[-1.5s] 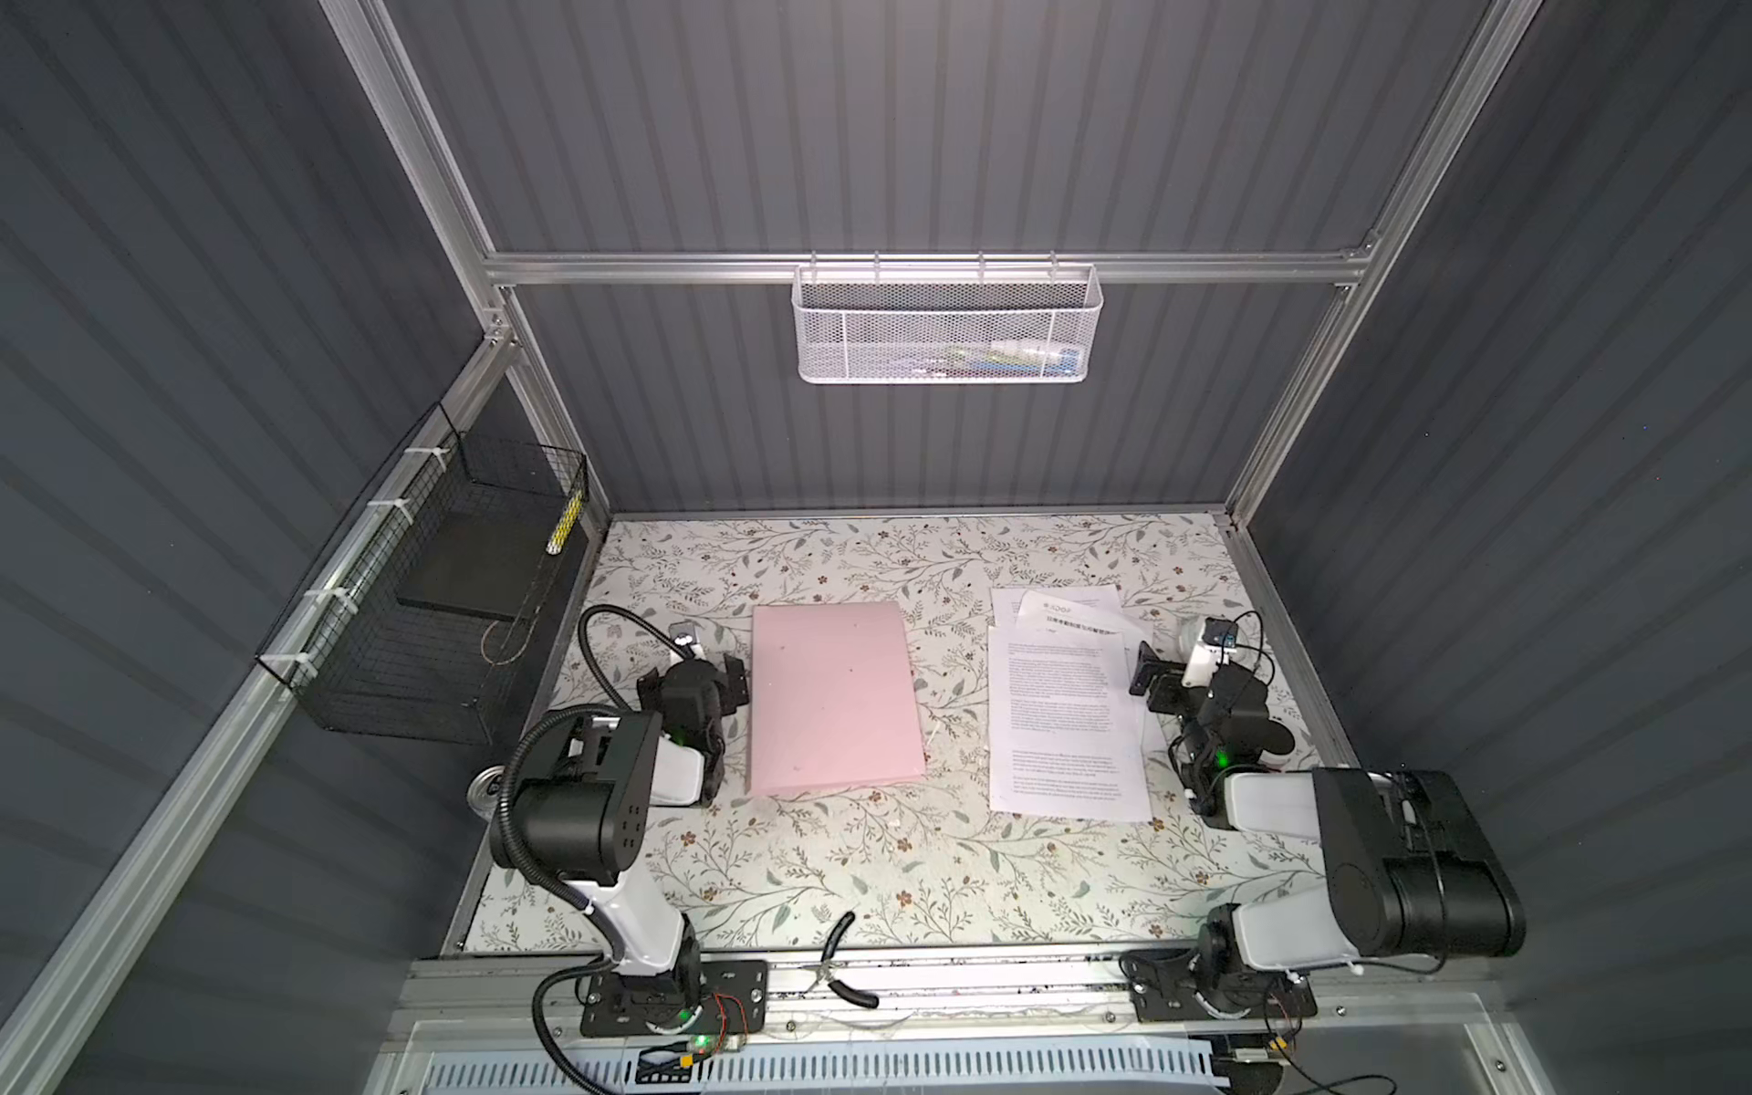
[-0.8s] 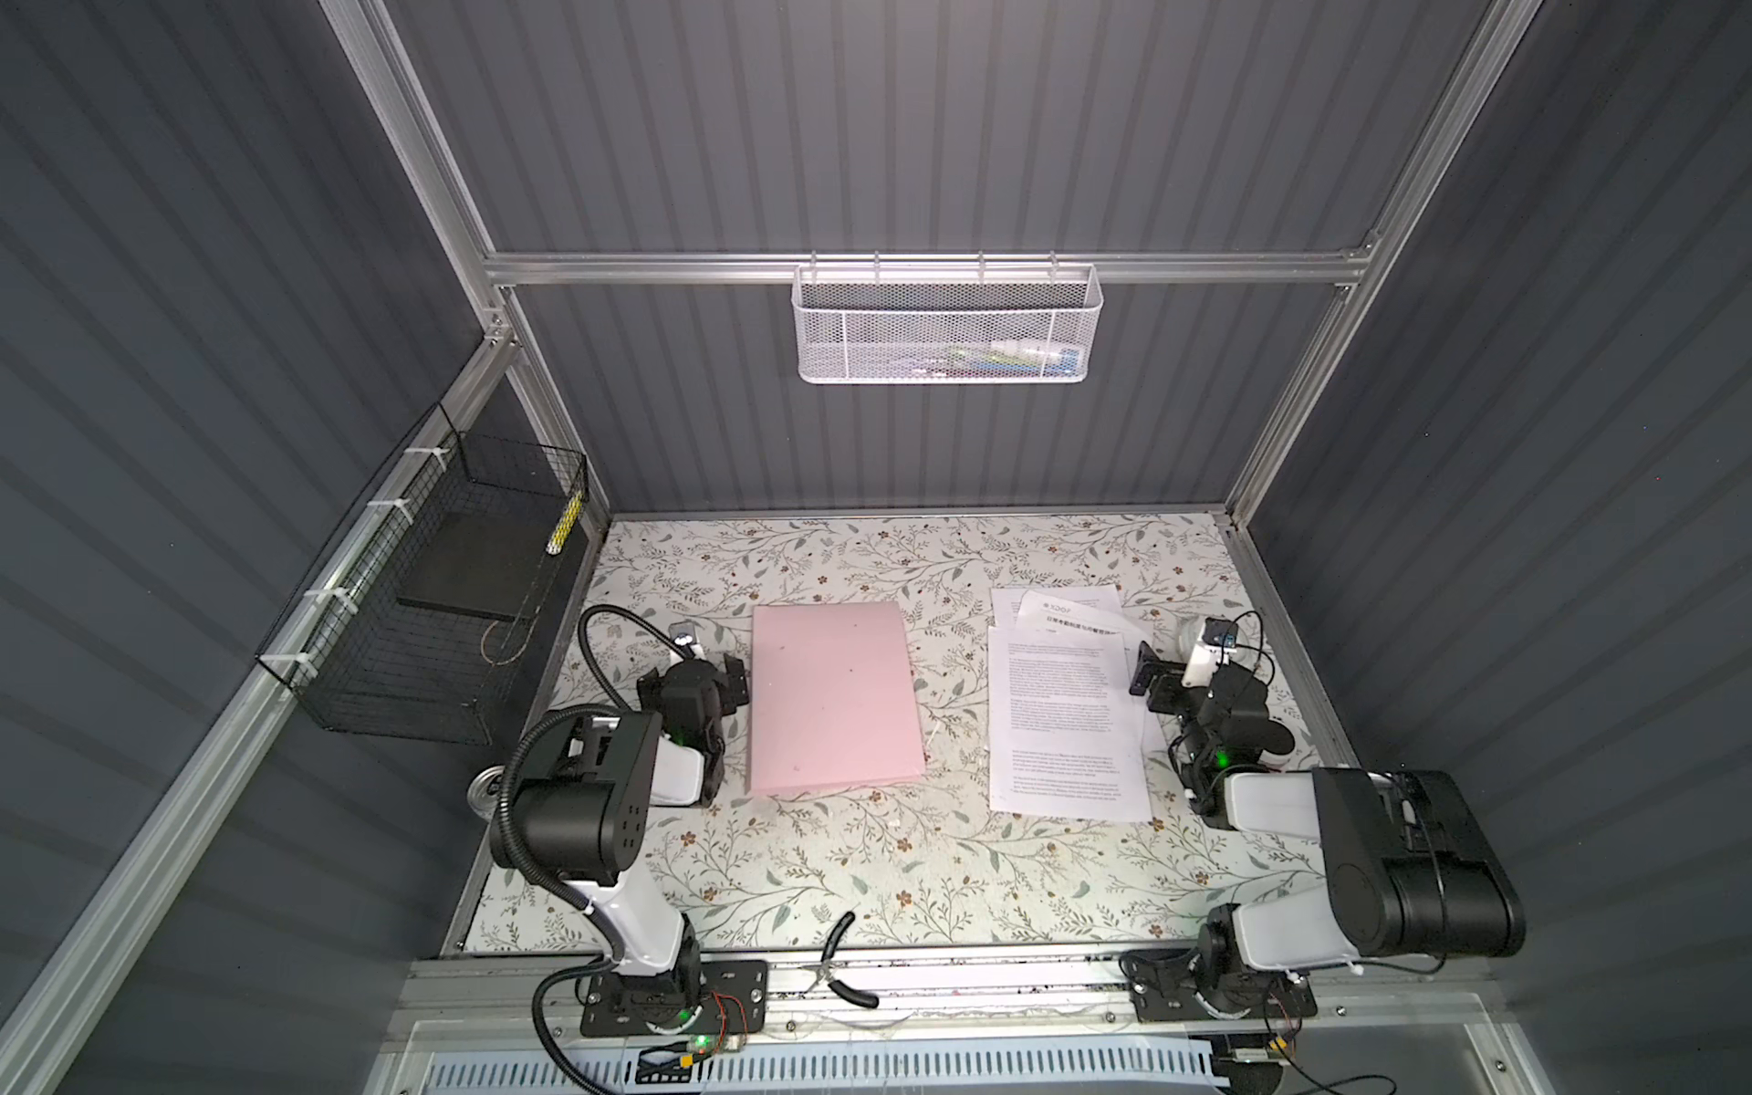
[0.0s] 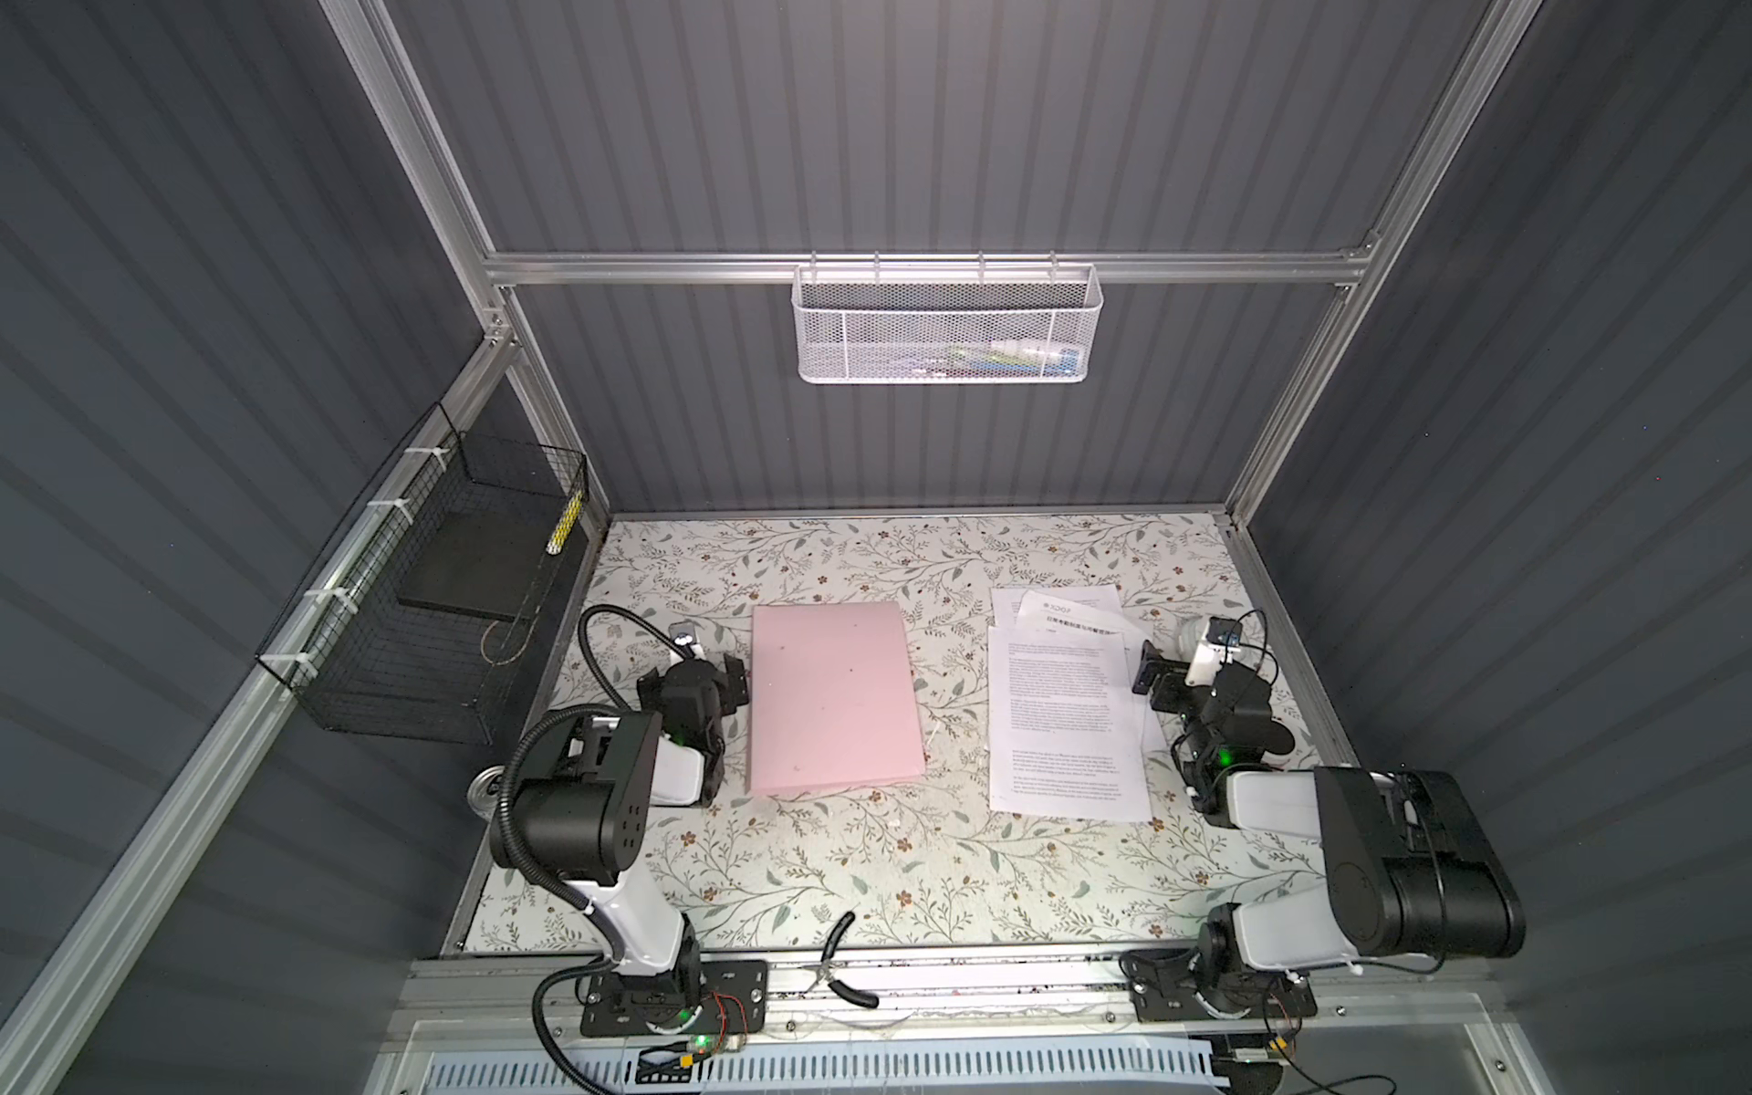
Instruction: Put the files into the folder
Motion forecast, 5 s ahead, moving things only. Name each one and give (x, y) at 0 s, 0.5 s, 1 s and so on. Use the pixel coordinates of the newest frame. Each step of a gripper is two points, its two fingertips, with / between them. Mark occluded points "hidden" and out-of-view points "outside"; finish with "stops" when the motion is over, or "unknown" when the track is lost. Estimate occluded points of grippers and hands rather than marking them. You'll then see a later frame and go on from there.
robot's left gripper: (660, 671)/(724, 659) (662, 643)/(728, 631) (717, 665)/(780, 638) (754, 765)/(792, 722) (762, 776)/(804, 735) (737, 714)/(794, 687) (724, 704)/(780, 678) (733, 711)/(788, 686) (742, 714)/(796, 693) (752, 709)/(805, 694) (789, 710)/(861, 724)
robot's right gripper: (1146, 645)/(1212, 654) (1157, 591)/(1226, 605) (1066, 621)/(1122, 638) (976, 676)/(1013, 693) (928, 692)/(958, 709) (902, 683)/(933, 696) (893, 696)/(924, 709) (883, 698)/(912, 712) (870, 682)/(891, 692) (873, 692)/(874, 693) (871, 678)/(872, 679)

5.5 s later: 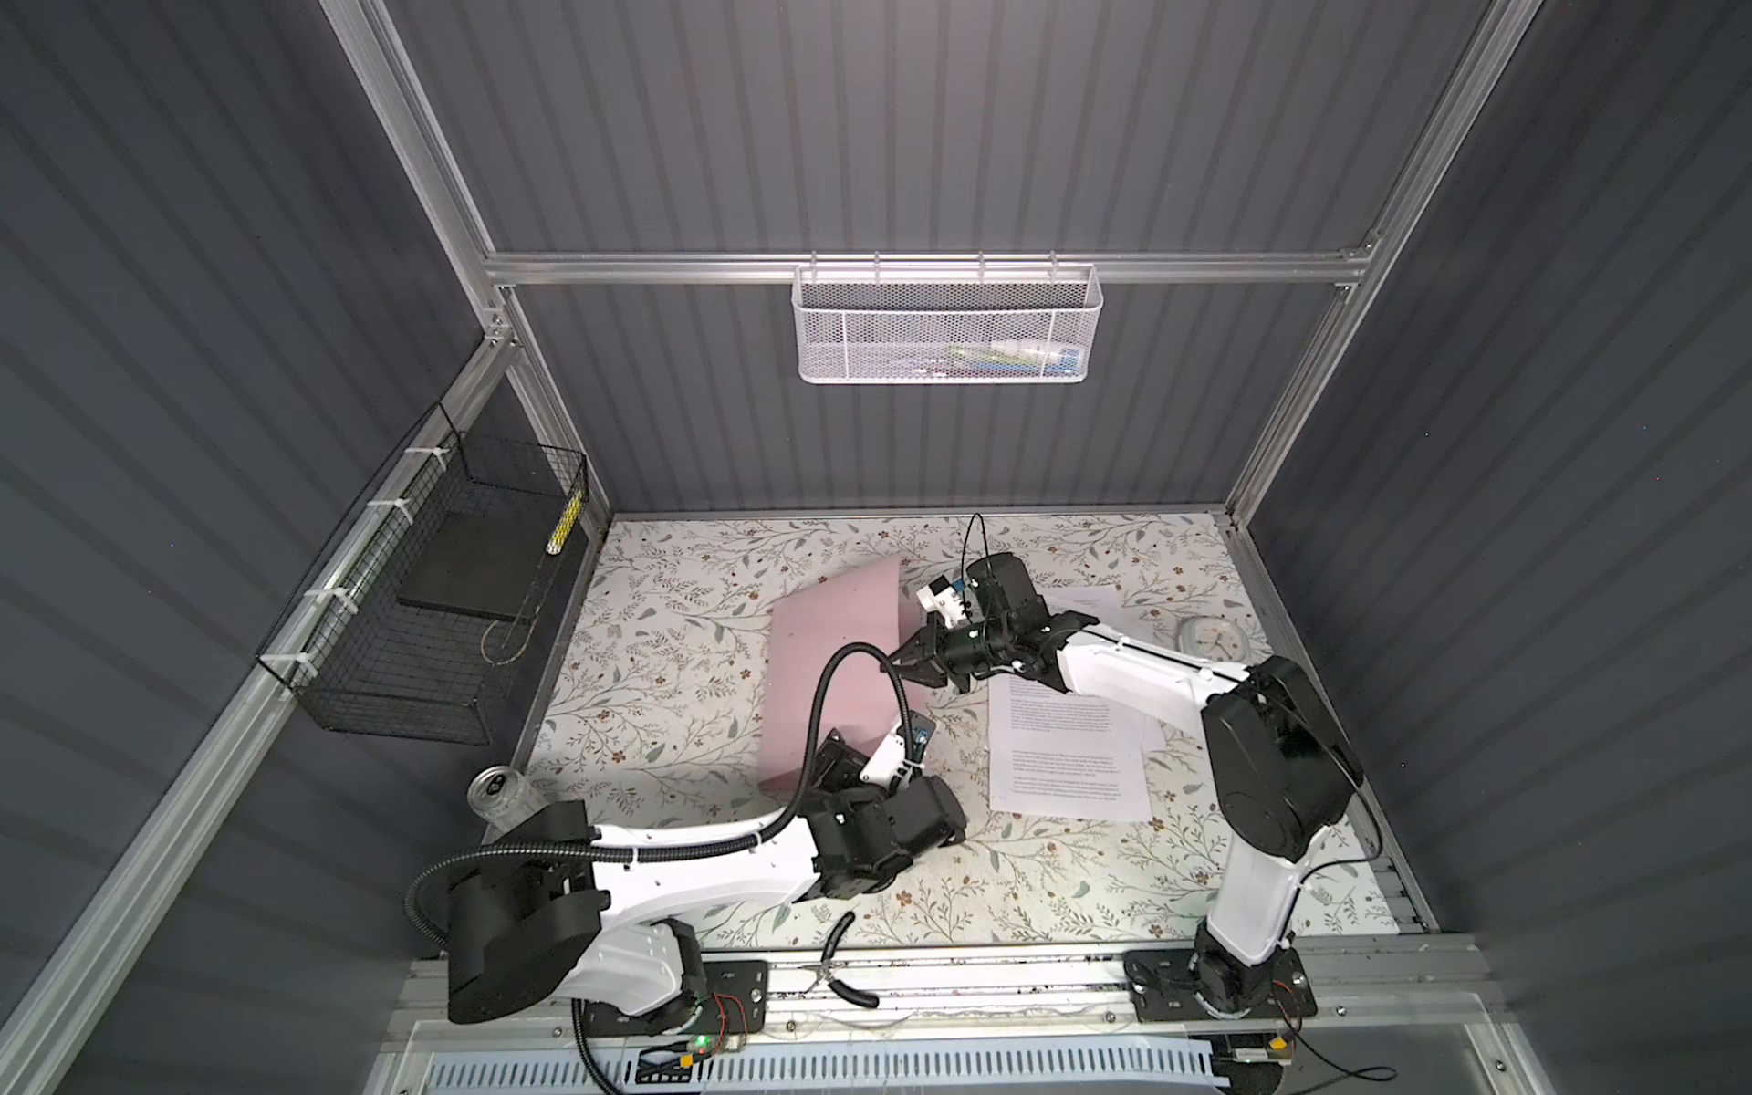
pink folder: (838, 682) (840, 687) (840, 687) (858, 677) (849, 698) (834, 698) (828, 701) (814, 705) stops
robot's left gripper: (834, 734)/(895, 768) (854, 723)/(888, 740) (874, 724)/(874, 725) (827, 683)/(828, 684) (780, 722)/(780, 721) (693, 762)/(729, 743) (654, 751)/(699, 727) (711, 698)/(757, 683) (761, 696)/(805, 686) (769, 713)/(806, 703) (792, 708)/(825, 699)
robot's right gripper: (882, 668)/(883, 669) (889, 682)/(889, 682) (889, 679)/(890, 680) (905, 619)/(919, 642) (896, 640)/(909, 653) (814, 686)/(831, 695) (750, 708)/(765, 713) (748, 717)/(763, 722) (791, 728)/(804, 736) (849, 704)/(860, 713) (882, 716)/(893, 726)

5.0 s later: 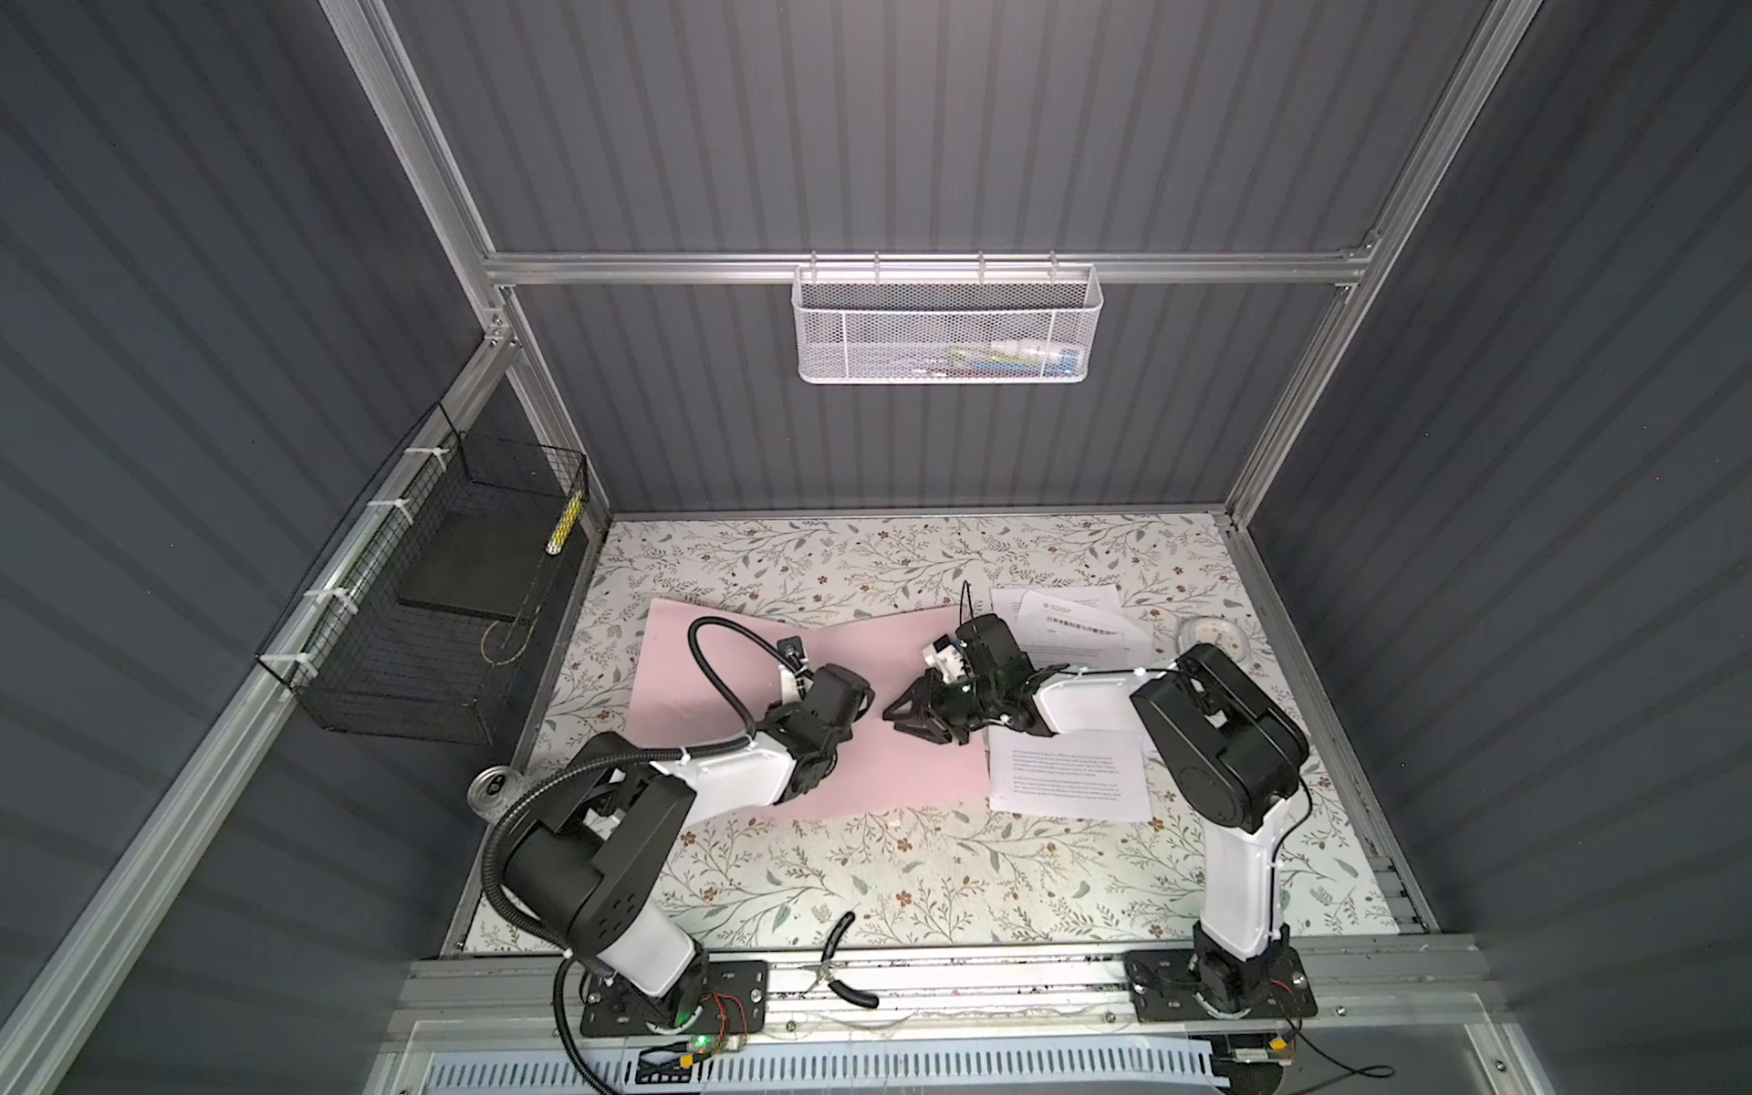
robot's left gripper: (791, 707)/(823, 698) (823, 698)/(843, 693) (835, 692)/(853, 688) (783, 692)/(804, 683) (765, 704)/(785, 694) (776, 665)/(803, 652) (819, 673)/(850, 665) (826, 676)/(857, 669) stops
robot's right gripper: (884, 716)/(895, 726) (901, 712)/(911, 722) (915, 700)/(925, 710) (905, 674)/(918, 681) (905, 676)/(917, 682) (969, 649)/(987, 657) (1125, 721)/(1151, 739) (1133, 790)/(1161, 817) (1121, 775)/(1146, 801) (1113, 771)/(1131, 791) (1105, 774)/(1118, 789)

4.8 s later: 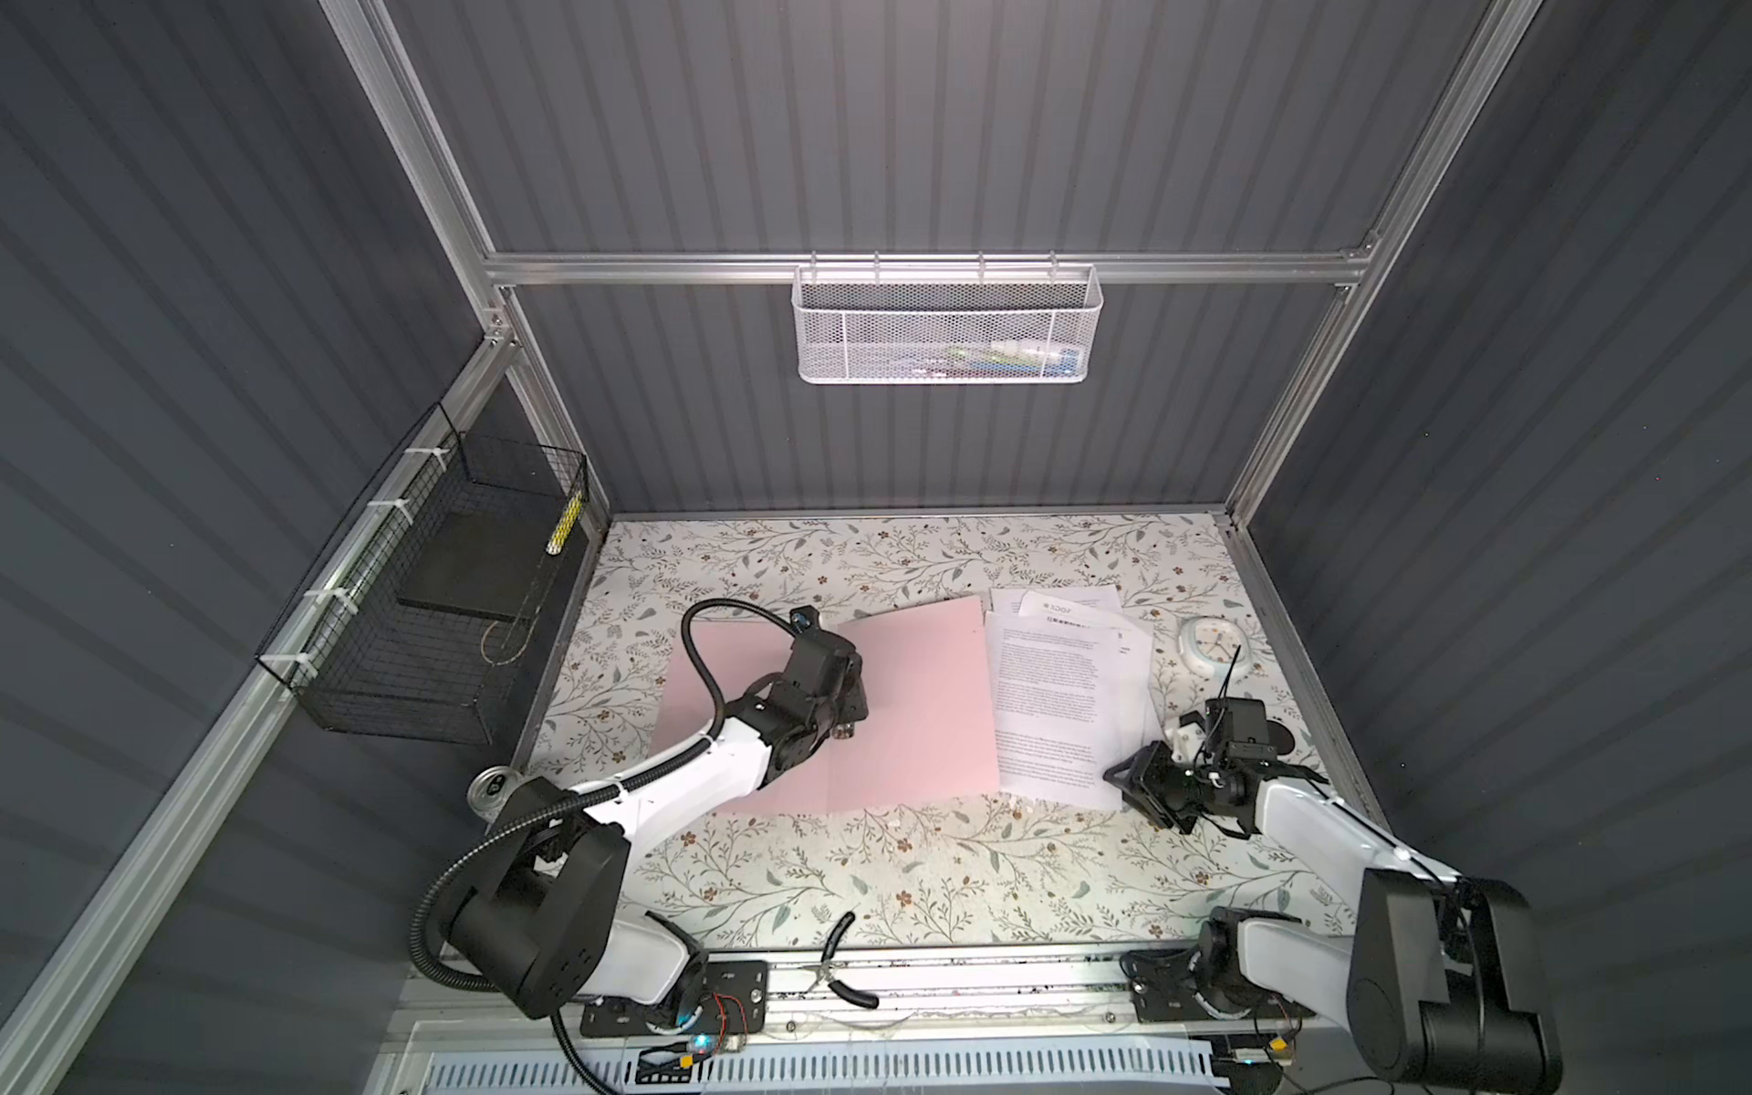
white printed sheet: (1051, 704) (1046, 694) (1040, 684) (1038, 665) (1014, 653) (1009, 649) stops
white sheet with heading: (1079, 687) (1079, 687) (1079, 687) (1079, 687) (1071, 682) (1064, 677) (1059, 673) stops
white printed sheet: (1073, 671) (1073, 671) (1073, 671) (1073, 671) (1068, 666) (1063, 661) (1059, 657) (1058, 656) (1055, 651) stops
robot's left gripper: (829, 686)/(859, 680) (830, 686)/(860, 681) (832, 684)/(862, 678) (834, 684)/(863, 679) (836, 686)/(866, 681) (861, 644)/(892, 642) (952, 554)/(978, 556) (966, 587)/(988, 589) (945, 585)/(965, 585) stops
robot's right gripper: (1106, 776)/(1121, 793) (1099, 764)/(1108, 777) (1095, 761)/(1095, 762) (1094, 687)/(1095, 688) (1060, 723)/(1066, 735) (1049, 678)/(1059, 695) (1049, 614)/(1062, 635) (1060, 615)/(1077, 639) (1054, 627)/(1070, 651) (1033, 619)/(1044, 639) (1025, 625)/(1026, 627)

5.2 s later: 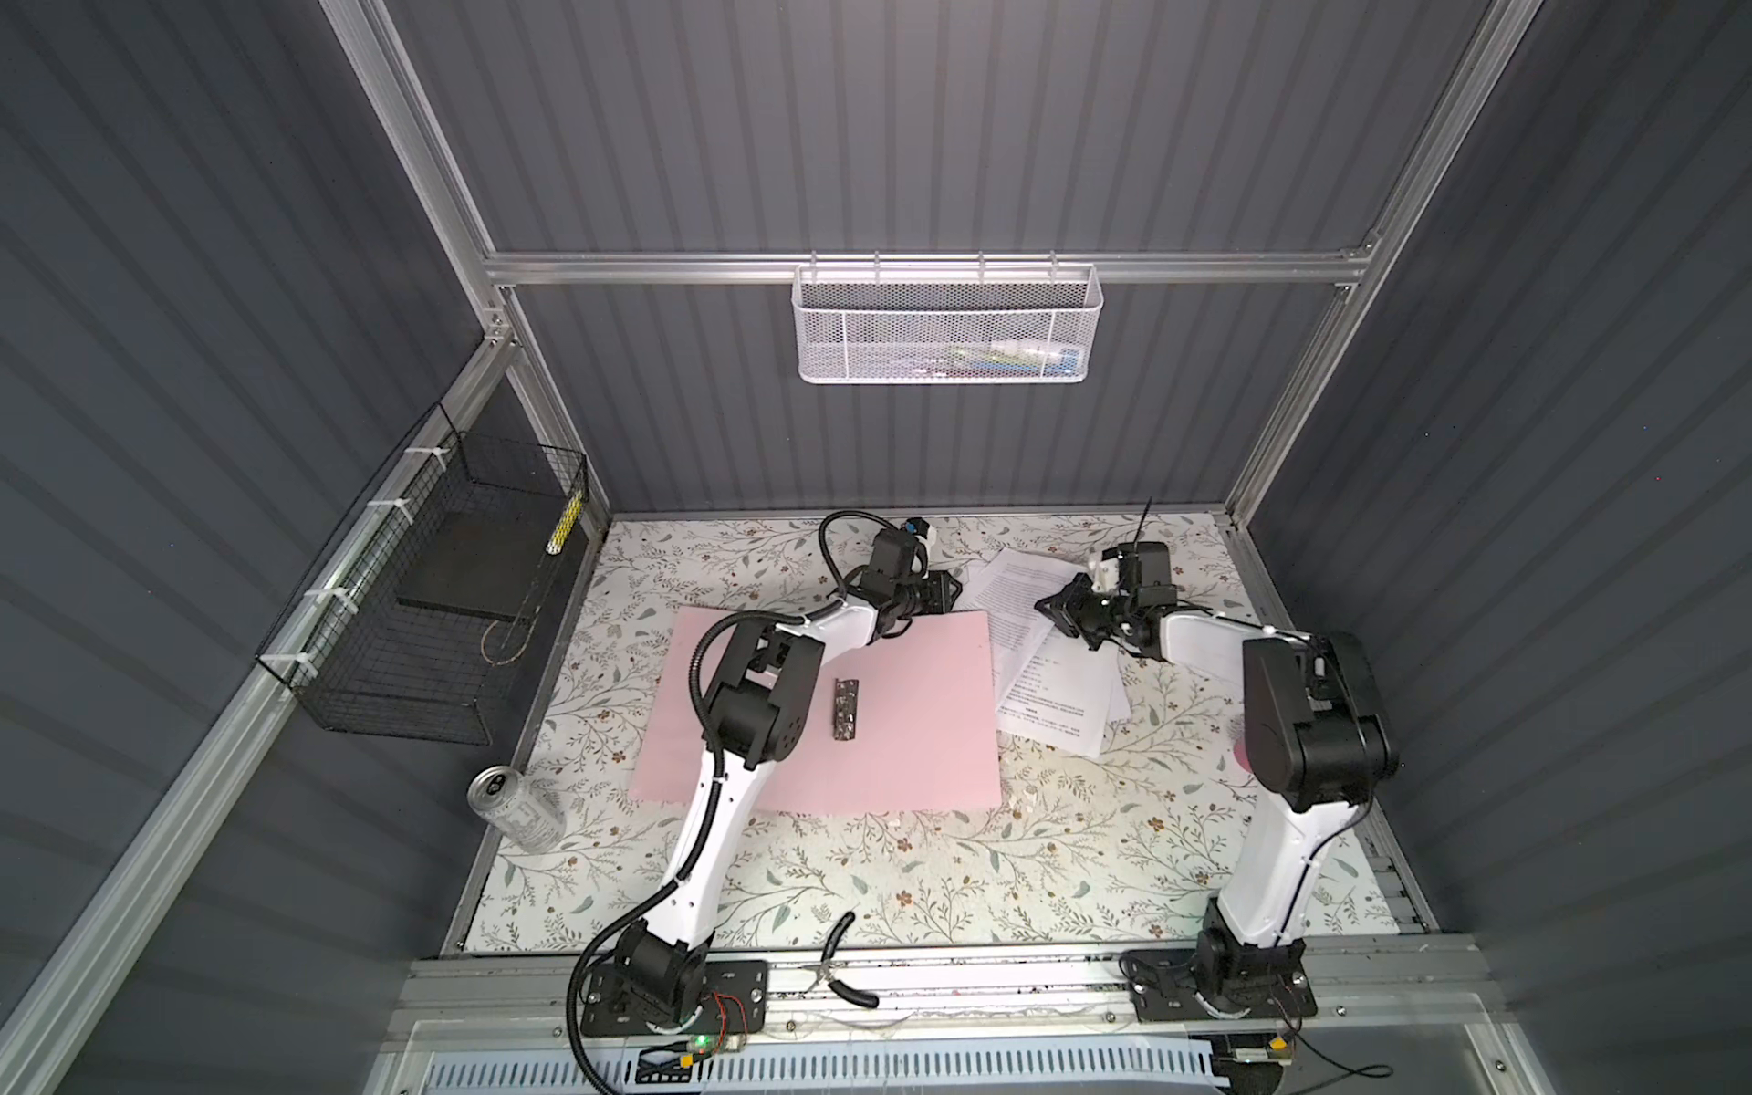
white printed sheet: (1005, 638) (1059, 561) (1048, 512) (912, 578) (842, 648) (851, 690) (854, 678) (837, 680) (816, 684) (797, 684) (783, 693)
robot's left gripper: (939, 585)/(957, 584) (895, 531)/(918, 529) (804, 611)/(835, 608) (739, 643)/(776, 637) (752, 640)/(788, 635) (775, 646)/(811, 642) stops
robot's right gripper: (1036, 605)/(1037, 606) (1087, 530)/(1088, 530) (1020, 490)/(1021, 491) (878, 563)/(879, 564) (864, 587)/(865, 588) (870, 641)/(870, 642) (875, 635)/(876, 635) (863, 635)/(864, 635) (837, 638)/(838, 639) (822, 640)/(823, 641) (800, 649)/(801, 650)

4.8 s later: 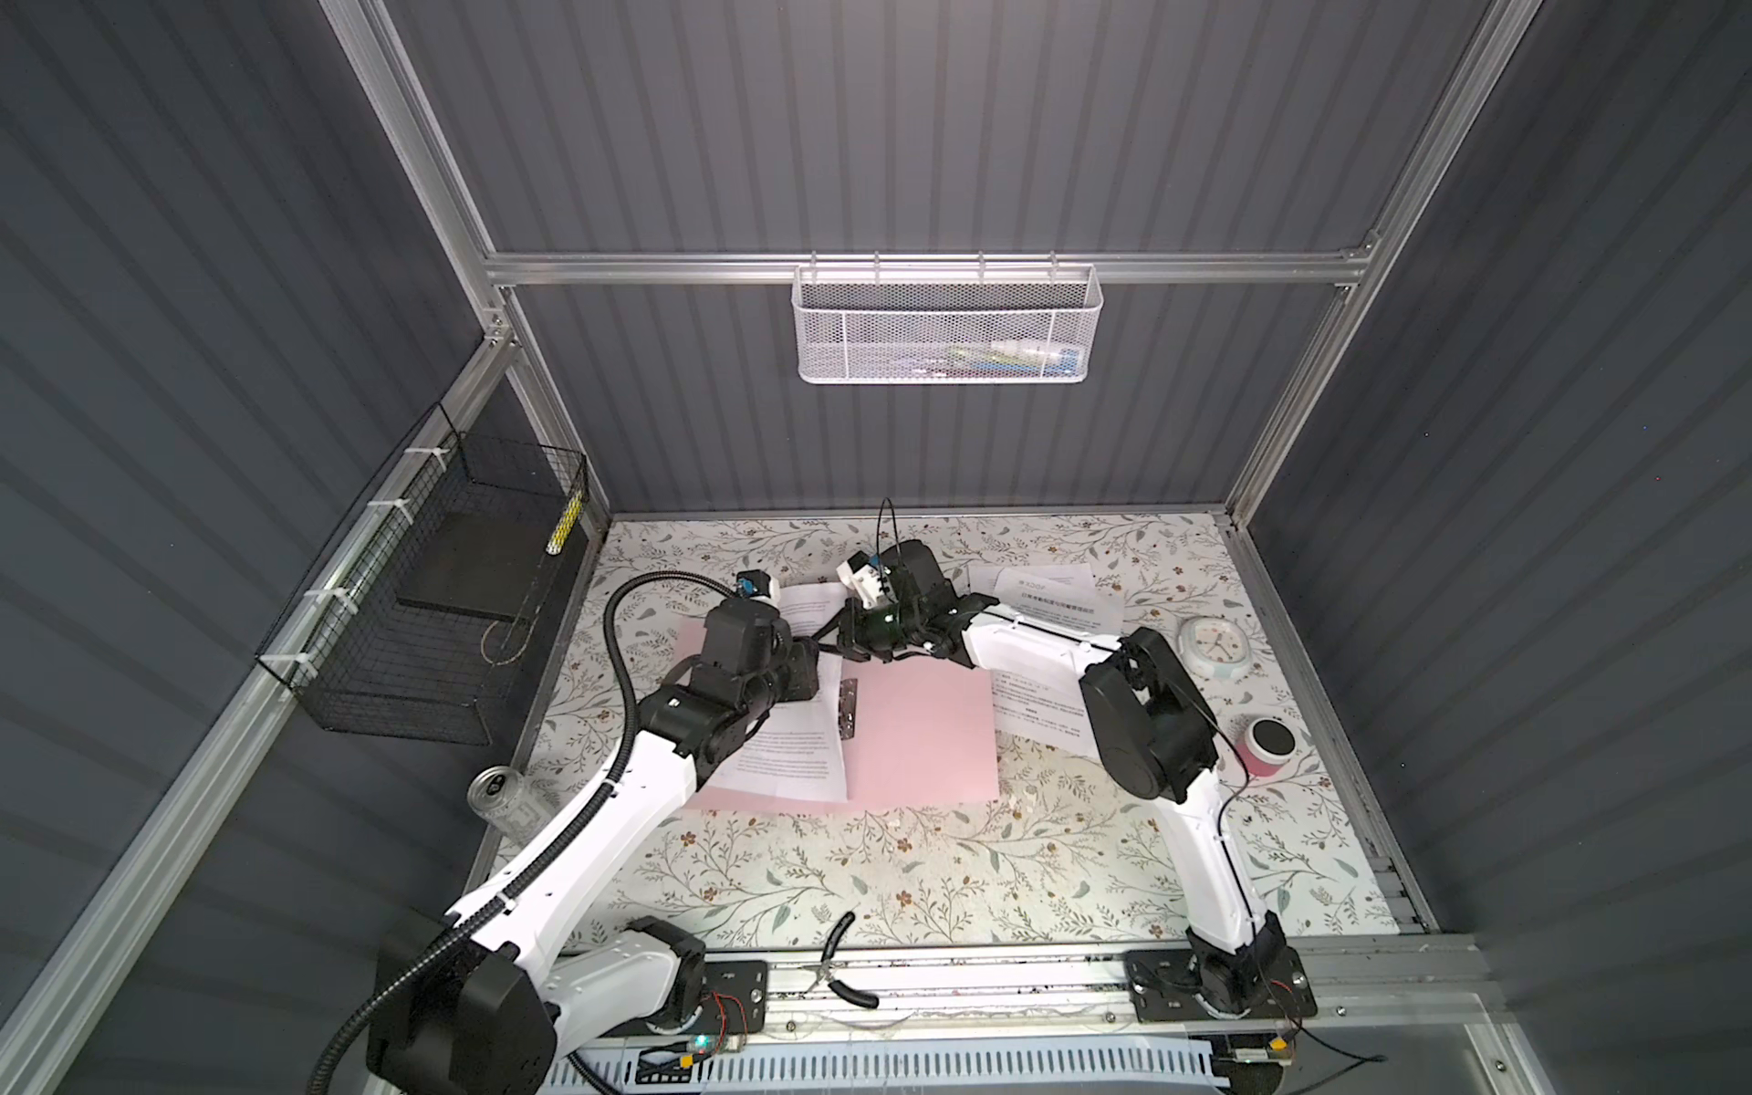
white printed sheet: (788, 693) (775, 693) (770, 694) (762, 691) (753, 688) (752, 691) (753, 698) (748, 701) stops
robot's right gripper: (808, 645)/(809, 646) (794, 646)/(795, 646) (786, 658)/(787, 658) (773, 646)/(774, 646) (772, 649)/(772, 650) (769, 641)/(770, 642) (780, 659)/(781, 659) (783, 664)/(784, 665) (771, 674)/(771, 674) (784, 642)/(785, 643) (772, 663)/(773, 664)

